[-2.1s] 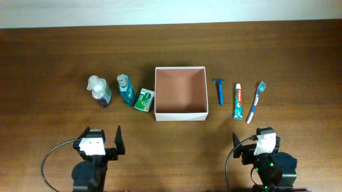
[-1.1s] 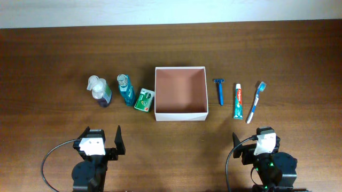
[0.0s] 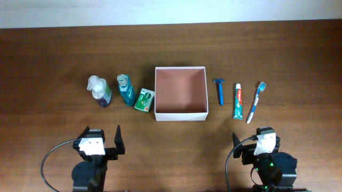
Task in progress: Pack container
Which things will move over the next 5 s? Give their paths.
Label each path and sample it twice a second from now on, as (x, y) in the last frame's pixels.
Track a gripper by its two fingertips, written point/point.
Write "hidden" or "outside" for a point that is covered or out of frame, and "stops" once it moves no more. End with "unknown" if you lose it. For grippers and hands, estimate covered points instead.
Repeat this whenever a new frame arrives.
robot's left gripper: (90, 127)/(118, 126) (88, 116)/(118, 117) (79, 63)/(112, 65) (82, 49)/(114, 50) (73, 69)/(103, 68) (76, 76)/(105, 75) (78, 78)/(106, 77) (86, 81)/(107, 81) (89, 84)/(107, 84) stops

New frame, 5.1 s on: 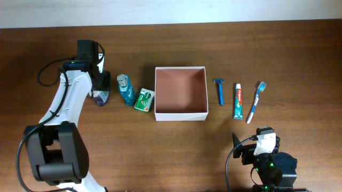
clear pump soap bottle: (99, 91) (95, 86) (92, 83) (93, 86) (98, 91) (98, 90) (98, 89) (97, 90) (90, 90) stops
robot's left gripper: (90, 84)/(106, 84) (87, 75)/(103, 75) (83, 70)/(100, 70) (83, 70)/(100, 70) (91, 77)/(107, 77) (93, 80)/(109, 80) (89, 85)/(114, 85) (86, 88)/(112, 88) (79, 87)/(100, 85) (78, 88)/(103, 86) (79, 86)/(105, 85)

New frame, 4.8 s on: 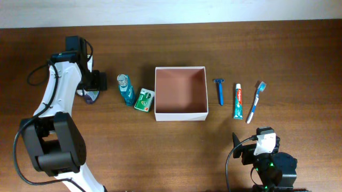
clear pump soap bottle: (89, 90) (89, 90) (89, 90) (89, 90) (89, 90) (91, 90) (93, 85) (99, 72) (119, 67) (159, 77) (179, 85)
robot's left gripper: (77, 89)/(103, 87) (77, 79)/(102, 77) (69, 78)/(96, 77) (72, 82)/(96, 81) (81, 83)/(95, 83) (82, 83)/(97, 84) (85, 79)/(100, 80) (88, 58)/(105, 61) (115, 44)/(133, 50) (159, 56)/(175, 64) (186, 66)/(199, 74)

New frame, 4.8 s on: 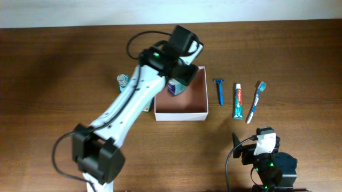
clear pump soap bottle: (178, 83) (179, 87) (181, 90) (182, 92) (182, 92) (182, 92) (182, 92) (182, 92) (182, 92) (189, 96) (193, 99)
teal mouthwash bottle: (126, 90) (126, 90) (126, 90) (126, 90) (126, 90) (126, 90) (127, 91) (144, 79) (162, 78) (176, 87) (181, 88)
robot's left gripper: (179, 65)/(193, 73) (191, 62)/(204, 71) (188, 61)/(209, 75) (179, 57)/(201, 72) (112, 55)/(140, 60) (114, 78)/(134, 77) (123, 88)/(132, 87) (138, 68)/(148, 69) (155, 70)/(165, 71) (178, 84)/(187, 87) (171, 82)/(189, 88)

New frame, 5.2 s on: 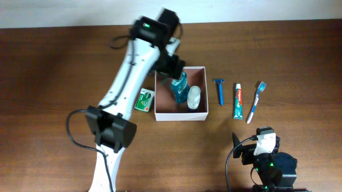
clear pump soap bottle: (193, 99) (193, 99) (193, 99) (197, 100) (202, 103) (208, 105) (208, 105) (208, 105) (205, 104) (200, 102) (195, 101)
teal mouthwash bottle: (180, 87) (177, 87) (174, 86) (177, 87) (182, 91) (188, 94) (188, 94) (189, 95) (186, 94) (182, 91) (177, 89)
small green soap box: (144, 100) (144, 100) (144, 100) (144, 101) (144, 101) (144, 101) (156, 100) (172, 98) (175, 98) (171, 99) (166, 101)
white open cardboard box: (181, 93) (181, 93) (181, 93) (183, 93) (188, 94) (192, 95) (192, 95) (192, 95) (189, 94) (185, 93) (180, 91)
robot's left gripper: (154, 70)/(179, 76) (115, 68)/(141, 70) (127, 80)/(145, 82) (147, 86)/(165, 91) (139, 93)/(160, 97) (141, 104)/(150, 106) (147, 74)/(159, 77) (175, 78)/(186, 84) (173, 83)/(189, 92) (163, 79)/(177, 84) (159, 83)/(162, 83)

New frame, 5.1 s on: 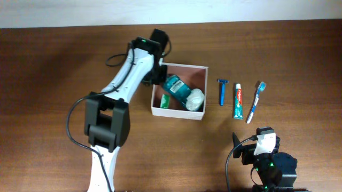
clear pump soap bottle: (194, 100) (188, 97) (187, 96) (184, 94) stops
teal mouthwash bottle: (176, 89) (169, 85) (168, 85) (164, 85) stops
small green soap box: (165, 101) (153, 99) (152, 99) (149, 100) stops
white open cardboard box: (180, 91) (172, 89) (171, 88) (168, 87) stops
robot's left gripper: (154, 82)/(156, 82) (144, 82)/(151, 82) (144, 84)/(150, 82) (140, 84)/(145, 82) (131, 78)/(144, 76) (82, 59)/(114, 55) (72, 58)/(104, 52) stops
robot's right gripper: (234, 134)/(260, 129) (234, 134)/(260, 129) (234, 134)/(260, 129) (234, 134)/(260, 129) (234, 134)/(260, 129) (234, 134)/(260, 129) (229, 131)/(255, 124) (236, 108)/(262, 108) (221, 79)/(242, 85) (213, 85)/(229, 89) (219, 90)/(223, 91)

